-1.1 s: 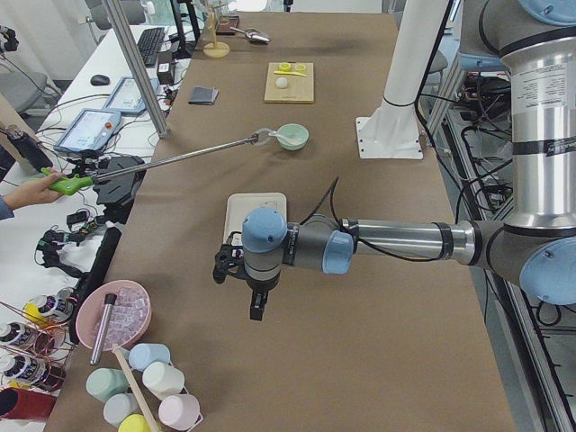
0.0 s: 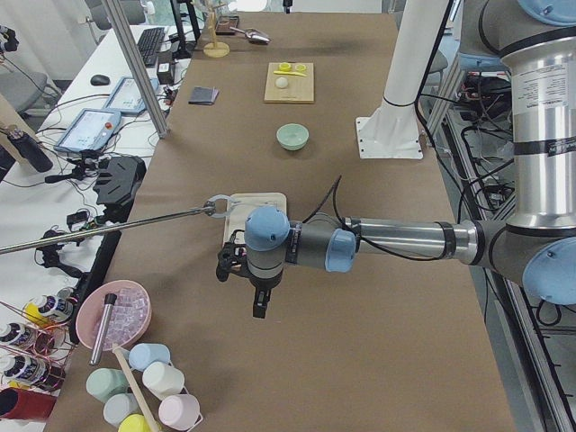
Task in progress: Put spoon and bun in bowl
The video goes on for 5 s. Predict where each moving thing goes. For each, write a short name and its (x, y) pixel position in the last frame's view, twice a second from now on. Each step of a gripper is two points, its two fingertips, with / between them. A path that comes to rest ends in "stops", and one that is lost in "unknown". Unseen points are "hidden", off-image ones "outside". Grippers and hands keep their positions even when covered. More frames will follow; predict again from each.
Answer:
long reacher tool with green handle: (115, 228) (95, 213) (74, 199) (54, 185) (53, 189) (52, 193) stops
left gripper: (258, 318)/(260, 312) (257, 317)/(259, 311) (255, 316)/(257, 311) (254, 315)/(256, 310) (251, 293)/(253, 288) (249, 270)/(251, 266) (247, 250)/(248, 245) (245, 229)/(246, 224) (245, 220)/(246, 215) (247, 219)/(247, 214) (248, 217)/(249, 213)
right gripper: (286, 13)/(289, 13) (286, 14)/(289, 13) (286, 15)/(289, 14) (286, 15)/(289, 14) (287, 19)/(289, 18) (288, 24)/(290, 21) (286, 36)/(288, 33) (284, 50)/(285, 46) (284, 55)/(285, 51) stops

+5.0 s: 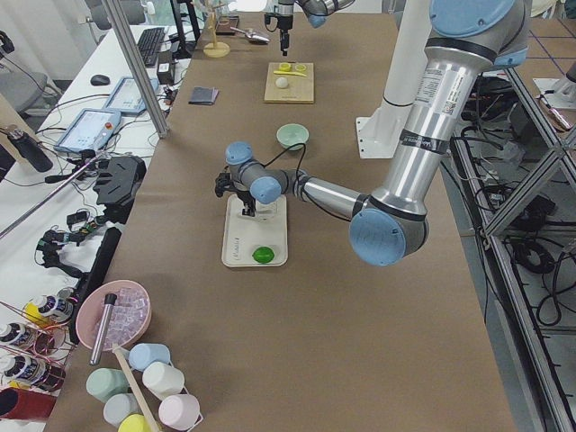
white spoon: (254, 217) (263, 173) (271, 133) (278, 135) (284, 137) stops
white round bun: (282, 82) (282, 82) (282, 82) hidden hidden hidden (284, 102) (291, 122) (297, 139) stops
left gripper: (248, 217)/(249, 213) (260, 174)/(261, 170) (271, 135)/(272, 132) (276, 137)/(276, 133) (276, 143)/(277, 139) (258, 168)/(260, 164) (244, 190)/(247, 185) (240, 203)/(243, 199) (234, 218)/(239, 215) (217, 254)/(222, 250) (225, 277)/(230, 273)
right gripper: (284, 56)/(285, 52) (285, 64)/(285, 60) (285, 72)/(285, 68) (286, 79)/(286, 75) (286, 86)/(287, 81) (286, 93)/(287, 88) (287, 102)/(289, 97) (294, 116)/(295, 111) (298, 125)/(300, 121) (284, 90)/(284, 85) (283, 63)/(284, 59)

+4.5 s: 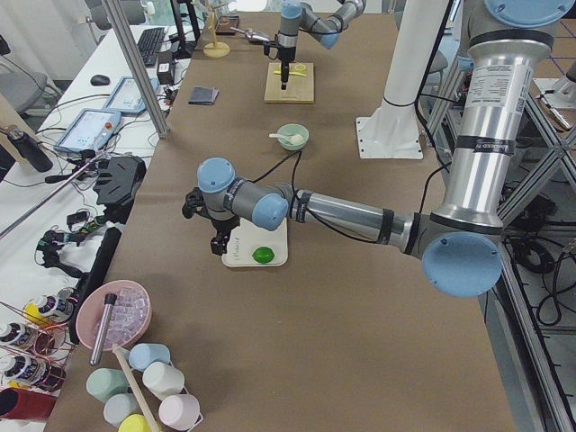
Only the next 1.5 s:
left gripper: (217, 254)/(222, 250) (225, 277)/(230, 273) (233, 300)/(238, 295) (239, 317)/(244, 311)
right gripper: (284, 90)/(284, 85) (283, 63)/(284, 59) (282, 36)/(284, 33) (282, 16)/(284, 14)

